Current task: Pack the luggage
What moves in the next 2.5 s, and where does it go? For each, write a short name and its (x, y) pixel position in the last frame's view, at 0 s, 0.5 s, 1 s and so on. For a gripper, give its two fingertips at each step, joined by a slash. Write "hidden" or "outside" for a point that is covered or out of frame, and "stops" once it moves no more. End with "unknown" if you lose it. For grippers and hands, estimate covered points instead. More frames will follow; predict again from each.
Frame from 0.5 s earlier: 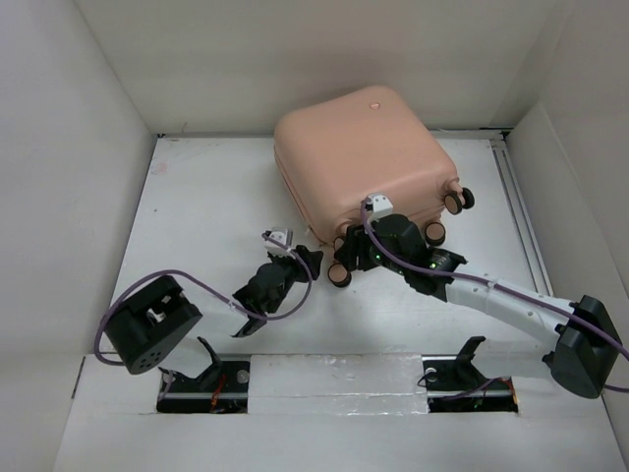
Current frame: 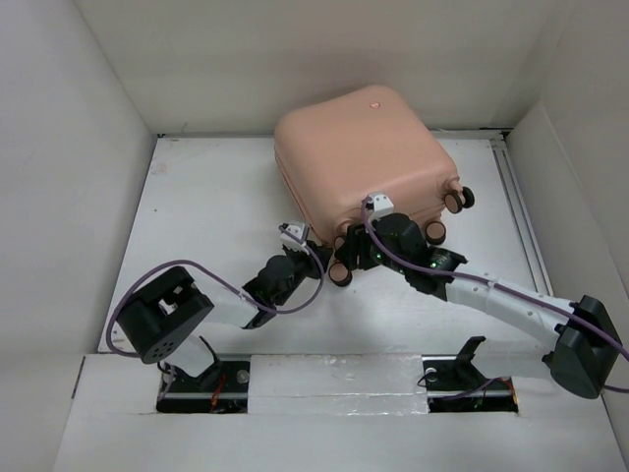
pink hard-shell suitcase: (365, 173) (365, 171) (365, 171) (363, 175) (347, 189) (346, 190)
robot's left gripper: (324, 245)/(331, 247) (320, 243)/(324, 244) (304, 229)/(308, 229) (238, 221)/(268, 203) (223, 226)/(251, 208) (223, 230)/(248, 217)
robot's right gripper: (337, 252)/(352, 247) (337, 250)/(352, 245) (337, 251)/(351, 246) (327, 256)/(343, 250) (274, 286)/(300, 269) (321, 274)/(349, 255)

